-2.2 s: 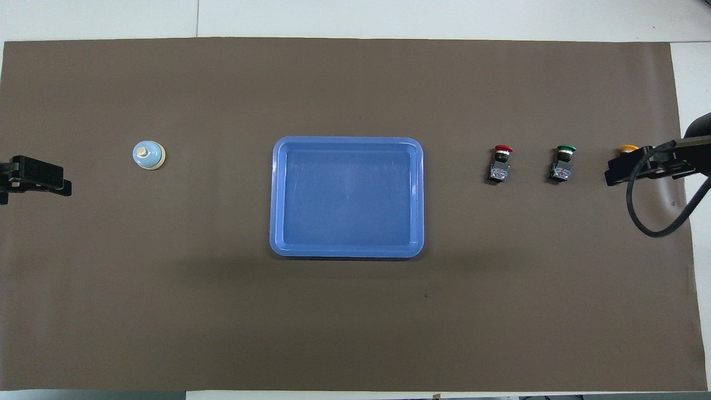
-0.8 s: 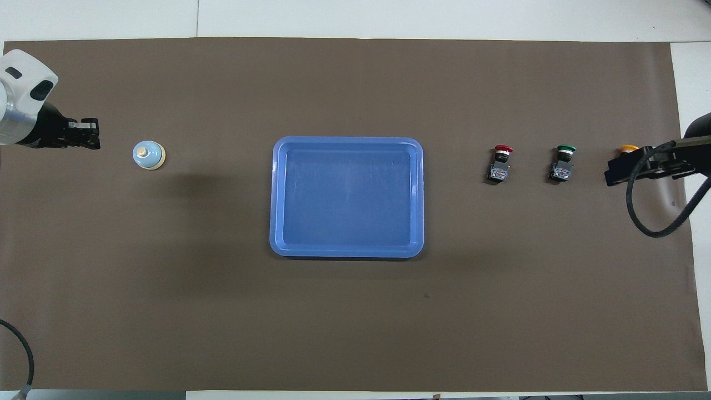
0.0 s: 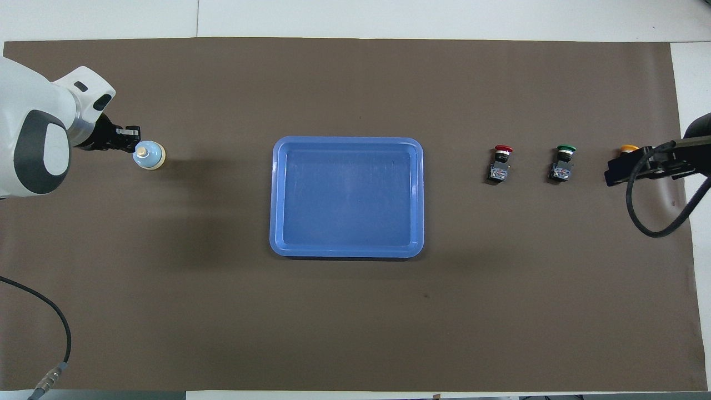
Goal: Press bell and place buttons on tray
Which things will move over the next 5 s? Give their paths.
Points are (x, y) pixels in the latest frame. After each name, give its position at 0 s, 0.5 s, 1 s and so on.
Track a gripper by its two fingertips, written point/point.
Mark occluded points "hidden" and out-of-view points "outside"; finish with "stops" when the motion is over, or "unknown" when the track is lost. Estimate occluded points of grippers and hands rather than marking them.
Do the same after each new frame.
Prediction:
robot's left gripper: (130, 147)/(130, 147) (129, 145)/(129, 145) (136, 146)/(136, 146) (119, 148)/(118, 148) (66, 162)/(26, 169) (50, 184)/outside (59, 187)/outside (63, 195)/outside (62, 197)/outside stops
robot's right gripper: (673, 171)/(612, 177) (673, 171)/(612, 177) (673, 171)/(612, 177) (673, 171)/(612, 177) (671, 176)/(610, 182) (669, 178)/(608, 185) (597, 181)/(544, 184) (545, 180)/(503, 177) (528, 178)/(490, 174) (521, 170)/(485, 165) (508, 168)/(493, 165)

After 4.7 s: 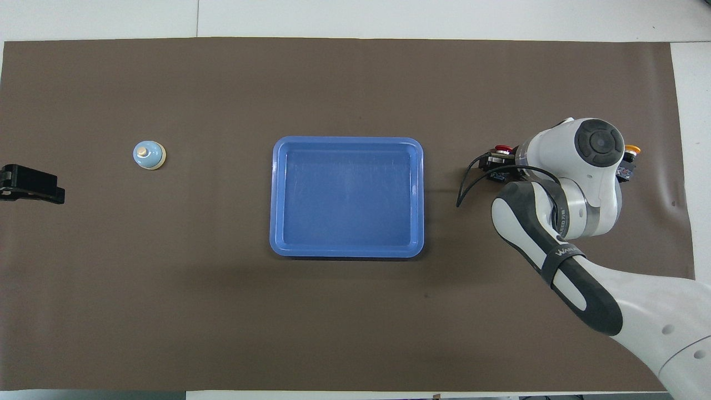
red push button: (501, 164) (498, 154) (431, 157) hidden hidden (389, 189) stops
green push button: hidden hidden (563, 163) (563, 163) (563, 163) (563, 163) hidden (563, 163) (563, 163) (562, 162) (547, 147)
robot's right gripper: (518, 170)/(486, 165) (509, 165)/(493, 162) (447, 163)/(428, 160) (393, 186)/(376, 183) (397, 194)/(381, 190) (431, 181)/(392, 168) (550, 146)/(506, 135) (600, 155)/(558, 148) (583, 163)/(544, 157) (567, 167)/(549, 165) (560, 159)/(542, 157)

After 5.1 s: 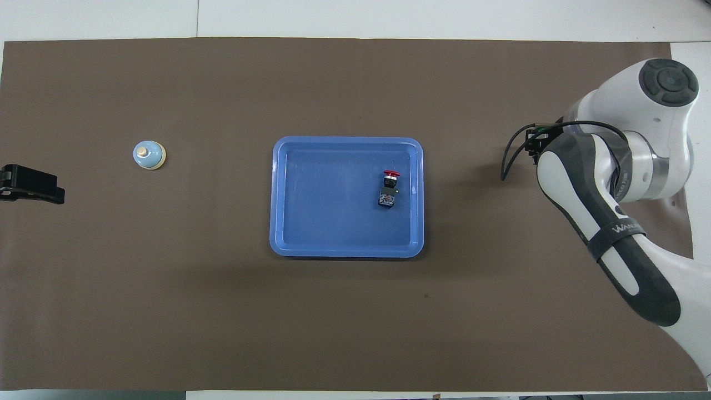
green push button: (542, 142) (432, 144) hidden hidden hidden (353, 194) stops
yellow push button: hidden (625, 163) (625, 163) (625, 163) (625, 163) (625, 163) hidden (625, 163) (625, 163) (623, 162) (601, 150)
robot's right gripper: (551, 151)/(533, 150) (453, 159)/(434, 156) (371, 187)/(354, 182) (360, 198)/(344, 194) (372, 201)/(340, 191) (457, 161)/(417, 141) (610, 140)/(563, 130) (660, 159)/(617, 152) (651, 169)/(611, 161) (632, 171)/(615, 168) (618, 162)/(600, 160)

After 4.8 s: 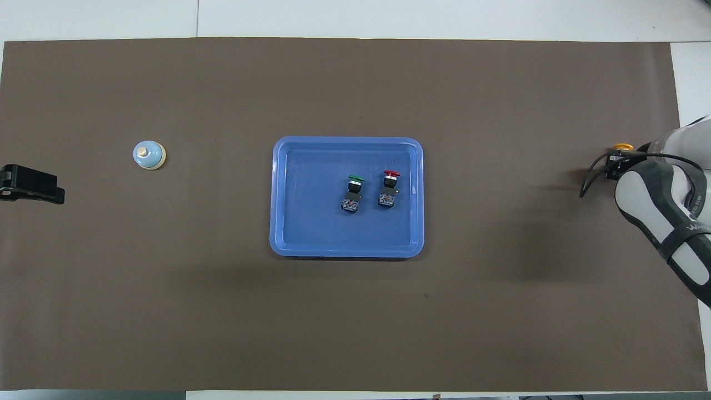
yellow push button: (620, 161) (577, 137) (480, 134) hidden hidden hidden hidden (320, 204) stops
robot's right gripper: (628, 170)/(610, 167) (592, 147)/(573, 145) (473, 153)/(453, 149) (361, 186)/(342, 181) (324, 204)/(307, 200) (328, 212)/(311, 209) (339, 206)/(301, 192) (421, 163)/(379, 143) (516, 143)/(468, 132) (598, 139)/(547, 139) (686, 162)/(628, 164)

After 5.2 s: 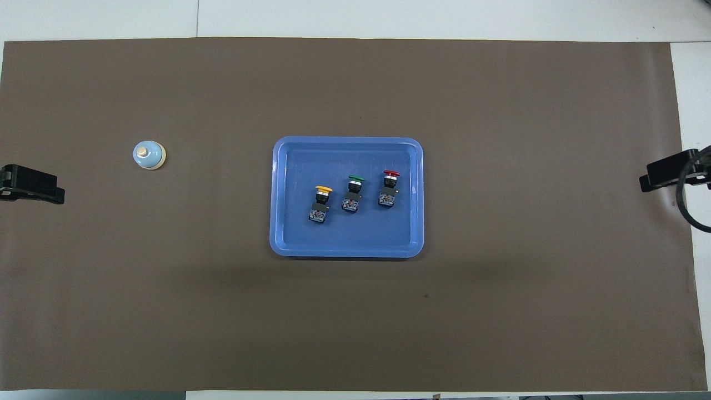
robot's left gripper: (57, 197)/outside (57, 197)/outside (57, 197)/outside (57, 197)/outside (57, 197)/outside (62, 196)/outside (84, 176)/(64, 178) (118, 154)/(118, 154) (129, 151)/(129, 151) (133, 148)/(132, 148) (136, 145)/(136, 145)

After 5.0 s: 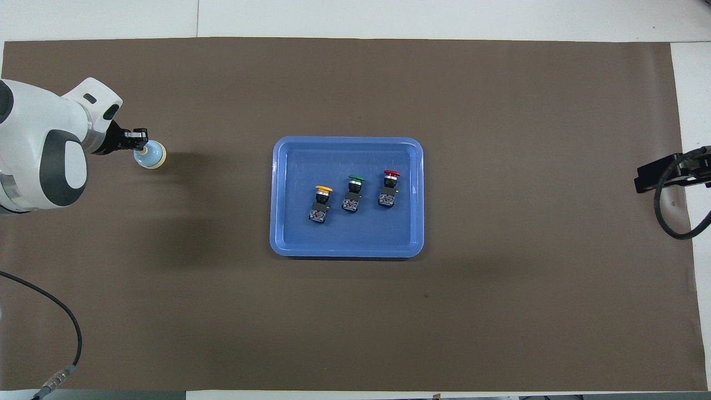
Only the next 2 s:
robot's left gripper: (136, 145)/(136, 145) (127, 147)/(127, 147) (82, 146)/(54, 150) (63, 177)/(1, 186) (85, 188)/(22, 193)

